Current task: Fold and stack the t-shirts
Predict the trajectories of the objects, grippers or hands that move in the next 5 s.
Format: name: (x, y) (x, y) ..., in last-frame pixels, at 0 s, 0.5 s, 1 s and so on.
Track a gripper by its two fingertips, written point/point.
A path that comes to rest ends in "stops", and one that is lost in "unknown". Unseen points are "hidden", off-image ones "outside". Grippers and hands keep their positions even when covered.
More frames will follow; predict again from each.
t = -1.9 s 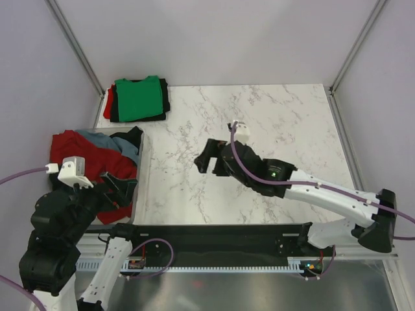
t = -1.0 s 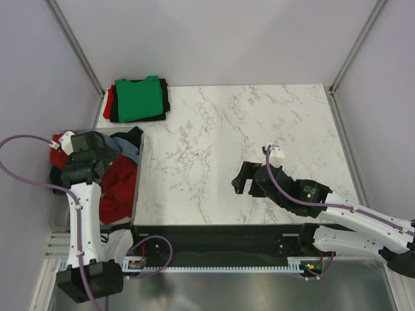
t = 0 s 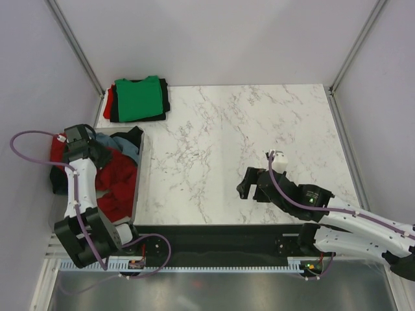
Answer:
dark red t-shirt: (99, 174) (113, 136) (206, 115) (216, 159) (217, 173) (225, 171) (233, 170) (233, 170) (233, 170) (233, 169) (234, 165)
robot's left gripper: (111, 157)/(111, 157) (107, 99)/(107, 99) (172, 71)/(172, 71) (240, 145)/(257, 142) (154, 138)/(170, 128) (155, 163)/(170, 154) (154, 167)/(169, 159) (154, 177)/(169, 170) (153, 181)/(168, 174) (152, 181)/(167, 174) (164, 182)/(178, 179)
robot's right gripper: (238, 187)/(259, 189) (241, 185)/(262, 187) (267, 164)/(289, 170) (286, 155)/(310, 164) (214, 188)/(236, 187) (219, 191)/(238, 195) (254, 170)/(275, 177) (222, 207)/(243, 208) (220, 212)/(238, 212) (228, 207)/(228, 207) (272, 168)/(272, 168)

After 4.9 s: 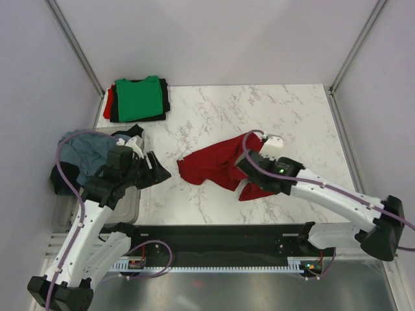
dark red t-shirt: (232, 165) (240, 163) (243, 165) (243, 165) (243, 165) (240, 157) (235, 155) (236, 172) (248, 176) (242, 166) (243, 162)
robot's left gripper: (157, 179)/(170, 175) (190, 192)/(204, 190) (214, 190)/(229, 188) (231, 188)/(238, 188) (227, 185)/(227, 185) (195, 148)/(195, 148) (135, 107)/(135, 107) (96, 115)/(96, 115) (196, 63)/(196, 63) (195, 110)/(212, 111) (184, 118)/(203, 117)
robot's right gripper: (257, 174)/(257, 174) (302, 164)/(302, 164) (302, 169)/(302, 169) (299, 172)/(299, 172) (299, 172)/(299, 172) (306, 146)/(306, 146) (352, 137)/(352, 137) (409, 143)/(409, 143) (346, 100)/(346, 100) (298, 115)/(317, 122) (281, 134)/(300, 143)

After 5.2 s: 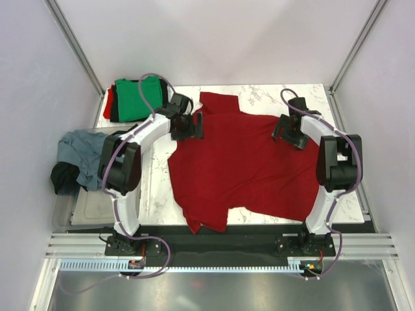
dark red t-shirt: (243, 162) (248, 153) (248, 150) stops
robot's left gripper: (186, 140)/(203, 138) (187, 141)/(204, 138) (187, 123)/(206, 120) (187, 204)/(206, 208) (198, 226)/(214, 228) (207, 225)/(211, 226) (213, 208)/(213, 208) (208, 201)/(208, 201) (206, 201)/(206, 201) (204, 200)/(204, 200) (202, 198)/(202, 198)
robot's right gripper: (277, 141)/(295, 149) (275, 119)/(292, 125) (279, 105)/(298, 113) (306, 170)/(324, 186) (310, 177)/(325, 196) (307, 177)/(321, 195) (309, 179)/(321, 197) (320, 185)/(328, 202) (326, 184)/(332, 196) (331, 185)/(334, 190) (328, 187)/(328, 187)

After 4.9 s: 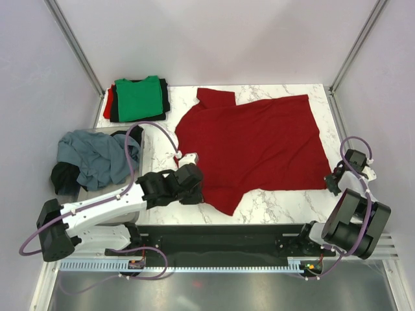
dark red t-shirt: (247, 148) (246, 151) (247, 144) (248, 139) (248, 136) stops
robot's left gripper: (203, 198)/(203, 198) (197, 200)/(197, 200) (190, 176)/(190, 176) (188, 148)/(188, 148) (188, 131)/(188, 131) (191, 128)/(191, 128) (180, 118)/(194, 118) (172, 166)/(186, 162) (178, 169)/(191, 164) (178, 173)/(190, 168) (178, 173)/(186, 169)
robot's right gripper: (329, 187)/(329, 187) (329, 188)/(329, 188) (332, 172)/(332, 172) (324, 153)/(324, 153) (321, 145)/(321, 145) (319, 142)/(319, 142) (310, 118)/(324, 132) (309, 159)/(322, 174) (314, 157)/(320, 165) (317, 160)/(317, 161) (317, 160)/(317, 160)

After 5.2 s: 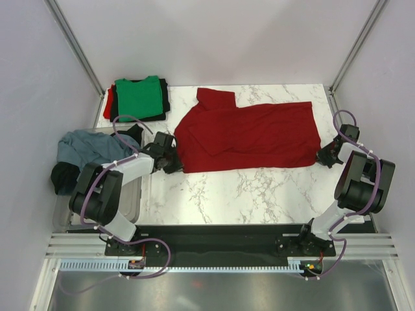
dark red t-shirt: (246, 135) (245, 122) (244, 137) (242, 153) (241, 161) stops
robot's left gripper: (183, 168)/(183, 168) (173, 137)/(173, 137) (169, 183)/(169, 183) (160, 187)/(170, 180) (179, 115)/(190, 112) (196, 104)/(206, 102) (196, 103)/(204, 99) (206, 106)/(209, 105) (207, 108)/(207, 108) (205, 90)/(205, 90) (204, 94)/(204, 94)
robot's right gripper: (317, 160)/(317, 160) (330, 141)/(330, 141) (318, 186)/(318, 186) (324, 177)/(331, 197) (298, 139)/(313, 153) (277, 148)/(295, 158) (276, 149)/(293, 158) (275, 150)/(293, 159) (276, 150)/(294, 159) (307, 122)/(320, 134) (311, 120)/(321, 128)

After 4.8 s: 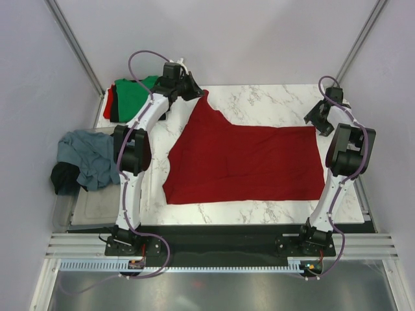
dark red t-shirt: (241, 161) (241, 161) (241, 161) (243, 163) (245, 170) (245, 174) stops
robot's left gripper: (205, 94)/(205, 94) (203, 94)/(203, 94) (203, 98)/(203, 98) (196, 111)/(196, 111) (187, 136)/(187, 136) (184, 154)/(184, 154) (180, 165)/(180, 165) (172, 185)/(181, 181) (185, 176)/(192, 173) (187, 174)/(194, 172) (189, 176)/(196, 173)
robot's right gripper: (309, 123)/(321, 133) (310, 124)/(318, 130) (311, 128)/(311, 128) (312, 125)/(312, 125) (317, 141)/(317, 141) (321, 150)/(321, 150) (320, 158)/(320, 158) (316, 150)/(328, 166) (273, 141)/(288, 150) (281, 159)/(297, 168) (255, 152)/(272, 156)

